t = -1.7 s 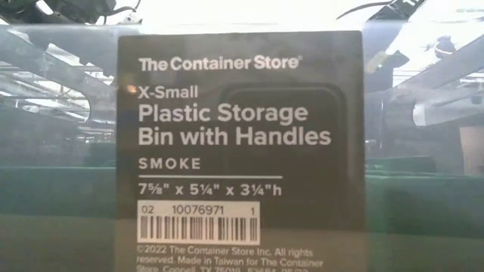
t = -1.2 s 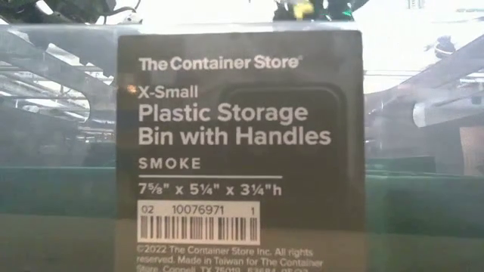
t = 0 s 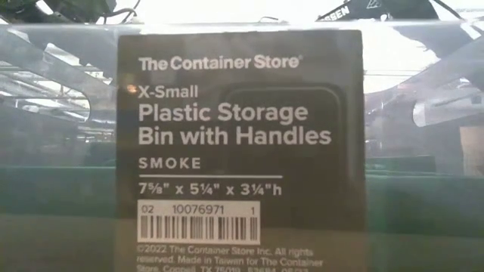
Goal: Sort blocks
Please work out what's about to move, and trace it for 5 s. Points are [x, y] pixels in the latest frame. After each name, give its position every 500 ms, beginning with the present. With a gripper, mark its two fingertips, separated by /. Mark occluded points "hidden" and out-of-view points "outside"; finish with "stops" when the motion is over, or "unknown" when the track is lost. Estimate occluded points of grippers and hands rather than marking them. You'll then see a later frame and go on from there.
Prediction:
right gripper: [253, 162]/[276, 162] [265, 144]/[284, 144] [278, 125]/[292, 126] [290, 113]/[301, 115] [302, 129]/[313, 132] [297, 129]/[315, 132] [264, 120]/[289, 124] [246, 133]/[271, 136] [246, 159]/[268, 160] [224, 133]/[246, 135] [215, 147]/[237, 149]

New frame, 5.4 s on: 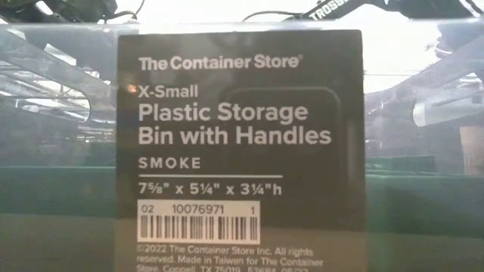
right gripper: [234, 159]/[257, 160] [234, 160]/[253, 162] [234, 162]/[248, 163] [233, 149]/[244, 151] [276, 147]/[287, 149] [302, 157]/[320, 159] [282, 159]/[304, 160] [253, 159]/[276, 160] [253, 162]/[276, 164] [263, 164]/[276, 166] [255, 150]/[267, 152]

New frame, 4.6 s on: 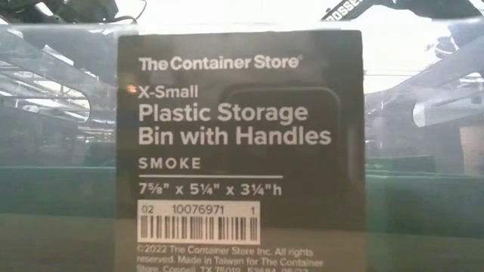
right gripper: [265, 165]/[276, 166] [253, 147]/[264, 149] [264, 144]/[275, 146] [291, 156]/[307, 158] [276, 139]/[300, 141] [265, 116]/[293, 119] [287, 135]/[317, 139] [295, 158]/[318, 161] [294, 155]/[309, 158] [277, 122]/[291, 126] [285, 125]/[298, 128]

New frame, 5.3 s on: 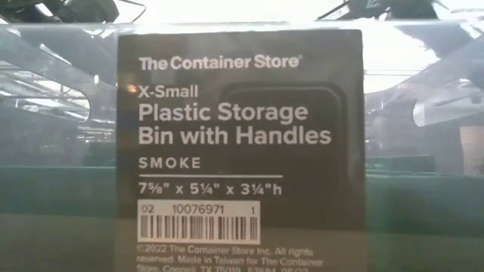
right gripper: [306, 140]/[318, 142] [331, 157]/[347, 159] [289, 149]/[309, 151] [243, 139]/[265, 141] [229, 137]/[249, 139] [226, 138]/[244, 141] [223, 140]/[239, 142] [251, 150]/[268, 151] [276, 157]/[295, 158] [276, 143]/[296, 146] [276, 130]/[298, 133]

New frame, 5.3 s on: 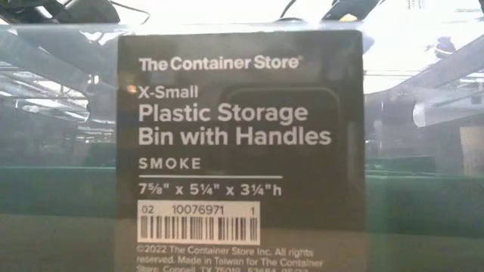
right gripper: [276, 121]/[299, 125] [280, 122]/[299, 126] [284, 123]/[300, 127] [287, 125]/[301, 128] [268, 123]/[281, 126] [273, 127]/[285, 130] [323, 149]/[337, 151] [327, 155]/[346, 156] [296, 139]/[320, 141] [265, 123]/[292, 127] [282, 147]/[306, 151]

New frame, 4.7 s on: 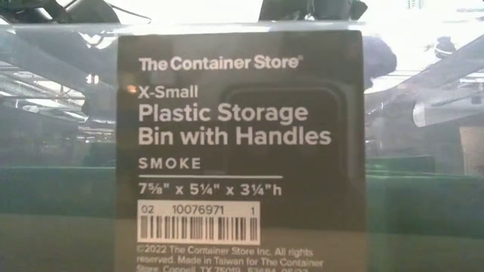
right gripper: [280, 136]/[310, 140] [284, 155]/[302, 159] [261, 128]/[276, 132] [242, 115]/[257, 119] [241, 123]/[256, 127] [246, 127]/[263, 131] [246, 118]/[266, 122] [246, 110]/[268, 113] [268, 113]/[291, 117] stops

